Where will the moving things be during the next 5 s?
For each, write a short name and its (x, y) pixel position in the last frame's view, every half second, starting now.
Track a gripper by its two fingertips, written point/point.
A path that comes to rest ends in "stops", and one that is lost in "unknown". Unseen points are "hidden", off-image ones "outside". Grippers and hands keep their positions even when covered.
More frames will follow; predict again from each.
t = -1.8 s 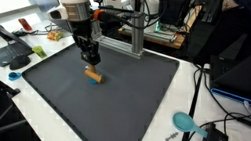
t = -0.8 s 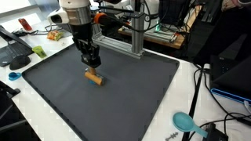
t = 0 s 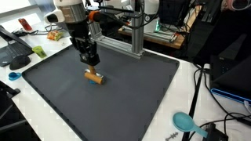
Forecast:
wooden roller with black mount: (92, 69) (93, 69) (93, 69) (93, 69) (94, 68) (94, 68) (94, 68) (94, 68) (95, 67) (95, 67) (96, 65)

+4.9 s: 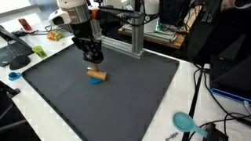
wooden roller with black mount: (95, 67) (99, 62) (103, 58) (107, 54) (100, 59) (93, 64) (89, 68) (89, 68) (89, 69) (86, 74) (86, 76)
gripper: (89, 57)/(96, 59) (90, 56)/(97, 58) (96, 52)/(103, 53) (99, 47)/(106, 49) (87, 47)/(94, 49) (83, 56)/(90, 58) (82, 58)/(89, 61) (82, 59)/(89, 61) (82, 59)/(89, 62) (80, 65)/(87, 68) (80, 66)/(88, 68)

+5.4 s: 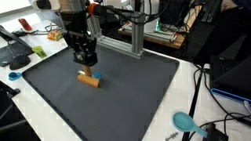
wooden roller with black mount: (87, 70) (92, 68) (93, 69) (92, 70) (92, 71) (90, 72) (90, 72) (91, 72) (94, 69) (95, 68) (92, 71)
gripper: (80, 58)/(89, 61) (85, 56)/(92, 58) (86, 59)/(93, 62) (85, 60)/(92, 63) (85, 60)/(92, 63) (84, 61)/(91, 64) (84, 62)/(90, 65) (85, 61)/(92, 64) (87, 60)/(94, 62) (88, 58)/(96, 61) (85, 61)/(92, 63)

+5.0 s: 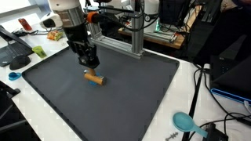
wooden roller with black mount: (92, 71) (88, 75) (84, 66) (87, 46) (105, 28) (114, 22) (117, 22) (120, 23) (122, 22) (124, 21) (124, 21)
gripper: (85, 61)/(92, 63) (82, 64)/(89, 67) (75, 61)/(81, 65) (79, 32)/(86, 34) (98, 13)/(106, 14) (110, 8)/(117, 10) (111, 10)/(118, 11) (115, 12)/(121, 14) (118, 10)/(125, 12) (120, 9)/(126, 10) (118, 6)/(130, 8)

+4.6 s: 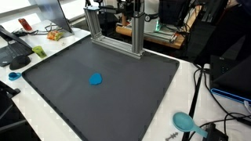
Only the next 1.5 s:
gripper: (120, 9)/(127, 10) (117, 5)/(130, 7) outside/(128, 1) outside

